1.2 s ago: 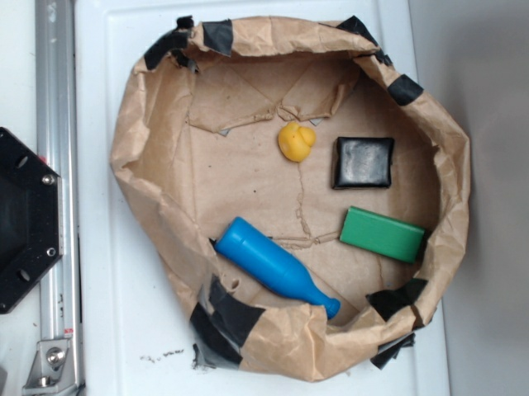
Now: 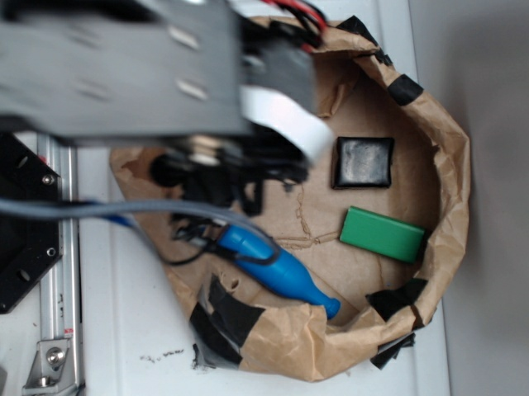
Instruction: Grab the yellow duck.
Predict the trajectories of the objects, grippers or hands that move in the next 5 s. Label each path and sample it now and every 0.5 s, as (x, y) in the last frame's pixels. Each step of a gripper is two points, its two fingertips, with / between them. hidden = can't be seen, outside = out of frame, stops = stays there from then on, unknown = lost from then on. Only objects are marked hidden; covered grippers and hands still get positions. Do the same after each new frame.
black robot gripper: (219, 124)/(285, 161) (250, 124)/(316, 167) (256, 120)/(322, 165) (262, 117)/(322, 162) (269, 121)/(323, 157) (272, 125)/(322, 154) (276, 128)/(317, 152) (280, 131)/(312, 151) stops

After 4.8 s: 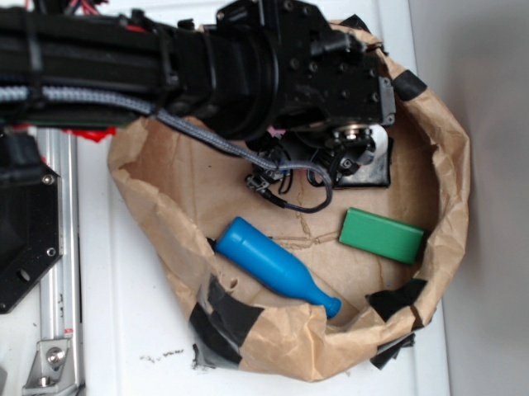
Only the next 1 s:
black robot gripper: (281, 132)/(312, 153) (276, 132)/(308, 153) (275, 110)/(312, 136)

